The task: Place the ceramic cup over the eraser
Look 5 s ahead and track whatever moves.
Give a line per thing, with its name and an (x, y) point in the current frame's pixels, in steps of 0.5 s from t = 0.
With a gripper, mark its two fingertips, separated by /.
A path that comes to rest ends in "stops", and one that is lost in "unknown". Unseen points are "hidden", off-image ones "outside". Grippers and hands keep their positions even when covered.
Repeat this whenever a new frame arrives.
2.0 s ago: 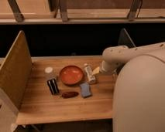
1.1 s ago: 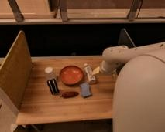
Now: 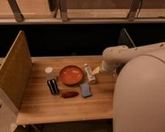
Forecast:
robot's right gripper: (95, 76)/(113, 78) (93, 75)/(111, 76) (80, 70)/(96, 65) (73, 69)/(88, 63) (70, 67)/(85, 60) (54, 67)/(66, 58) (50, 68)/(62, 59) (48, 71)/(59, 61) (42, 74)/(53, 66) (41, 76)/(53, 68) (41, 79)/(53, 71)

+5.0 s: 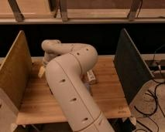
white ceramic cup: (51, 74) hidden hidden hidden (38, 63) (43, 64) (52, 71) (51, 71) (53, 69) (47, 75) (49, 79)
robot's right gripper: (41, 79)/(53, 71) (46, 78)/(56, 71) (46, 78)/(50, 75) (44, 69)/(45, 68) (39, 61)/(40, 61) (43, 61)/(44, 60) (53, 68)/(54, 68) (53, 69)/(54, 68) (53, 67)/(54, 66) (48, 71)/(48, 70) (49, 76)/(50, 75)

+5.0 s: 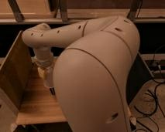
white ceramic cup: (49, 79) hidden (48, 79) (47, 81) (44, 84) hidden hidden hidden hidden hidden hidden
robot's right gripper: (49, 76)/(50, 75) (50, 74)/(51, 74) (48, 75)/(49, 74) (47, 77)/(48, 76) (44, 81)/(45, 80) (48, 88)/(48, 88) (56, 90)/(57, 90) (56, 85)/(57, 84) (53, 82)/(54, 81) (52, 83)/(53, 82) (52, 83)/(53, 82)

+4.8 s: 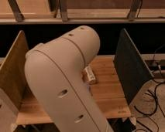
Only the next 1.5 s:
robot's right gripper: (52, 83)/(53, 82) (52, 83)/(53, 82) (50, 85)/(54, 80) (46, 88)/(57, 76)

